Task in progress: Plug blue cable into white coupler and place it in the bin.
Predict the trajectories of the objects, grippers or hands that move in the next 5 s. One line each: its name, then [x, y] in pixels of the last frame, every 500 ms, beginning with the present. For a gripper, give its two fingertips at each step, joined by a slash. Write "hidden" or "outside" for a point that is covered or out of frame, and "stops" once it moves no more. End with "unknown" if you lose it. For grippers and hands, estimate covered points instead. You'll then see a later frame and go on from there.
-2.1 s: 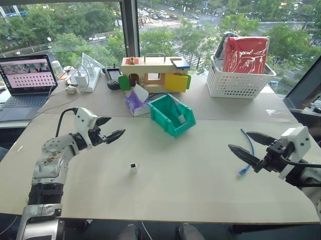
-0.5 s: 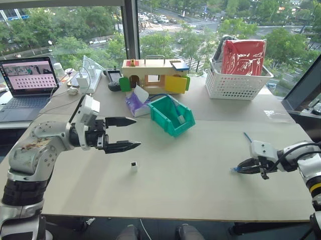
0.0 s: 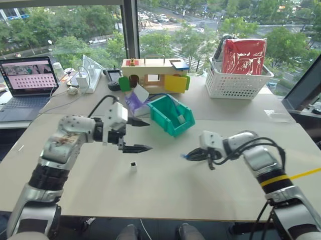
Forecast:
blue network cable: [206, 149] [193, 152] [191, 152] [191, 152] [195, 149] [209, 146] [211, 146] [215, 144] [218, 137] [221, 131] [213, 124]
left gripper: [150, 125]/[153, 148] [172, 133]/[173, 155] [165, 149]/[166, 169] [168, 153]/[168, 166] [176, 154]/[177, 157] [191, 151]/[193, 155] [194, 154]/[196, 158] [186, 148]/[189, 153] [161, 130]/[169, 138] [135, 112]/[149, 123] [120, 115]/[137, 125]
right gripper: [186, 155]/[186, 158] [179, 143]/[175, 158] [208, 142]/[200, 155] [213, 143]/[205, 157] [215, 140]/[204, 145] [206, 144]/[204, 144] [203, 145]/[200, 146] [203, 143]/[200, 144] [206, 139]/[203, 140] [210, 134]/[207, 135] [203, 127]/[201, 129]

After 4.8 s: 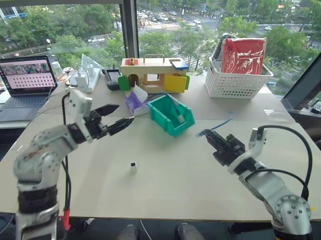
blue network cable: [217, 127] [208, 120] [199, 113] [203, 109] [208, 107] [215, 110] [221, 112] [225, 113] [225, 112] [224, 112] [213, 127]
small white coupler: [134, 167] [134, 167] [134, 167] [134, 167] [137, 164] [155, 160] [172, 157] [178, 155] [176, 155] [174, 156] [175, 159]
left gripper: [119, 106]/[134, 118] [122, 128]/[140, 137] [124, 151]/[145, 157] [128, 160]/[143, 164] [135, 162]/[140, 164] [153, 158]/[157, 162] [170, 153]/[174, 161] [177, 151]/[182, 162] [175, 151]/[182, 166] [173, 151]/[182, 164] [175, 157]/[179, 164]
right gripper: [207, 129]/[204, 130] [199, 125]/[196, 127] [191, 121]/[188, 123] [193, 118]/[191, 120] [197, 117]/[194, 119] [201, 120]/[198, 122] [205, 123]/[202, 125] [207, 124]/[204, 126] [207, 122]/[204, 124] [206, 122]/[203, 124] [199, 139]/[196, 141]

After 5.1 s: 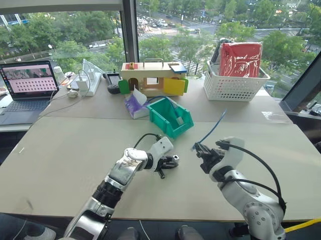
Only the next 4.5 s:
blue network cable: [211, 131] [194, 135] [194, 140] [197, 139] [196, 139] [193, 139] [188, 136] [184, 134] [185, 136] [204, 83]
small white coupler: [176, 160] [179, 161] [179, 161] [179, 161] [179, 161] [179, 161] [179, 162] [179, 162] [177, 163] [192, 110]
left gripper: [176, 158]/[179, 164] [178, 160]/[181, 166] [179, 160]/[182, 166] [179, 160]/[182, 166] [179, 160]/[182, 166] [179, 160]/[182, 166] [179, 160]/[181, 166] [179, 160]/[181, 166] [179, 161]/[182, 168] [170, 150]/[184, 161]
right gripper: [198, 143]/[195, 145] [184, 146]/[181, 148] [185, 150]/[182, 152] [188, 148]/[185, 150] [187, 148]/[184, 151] [185, 150]/[182, 152] [183, 150]/[180, 153] [181, 151]/[178, 154] [181, 151]/[178, 154] [198, 98]/[195, 101]

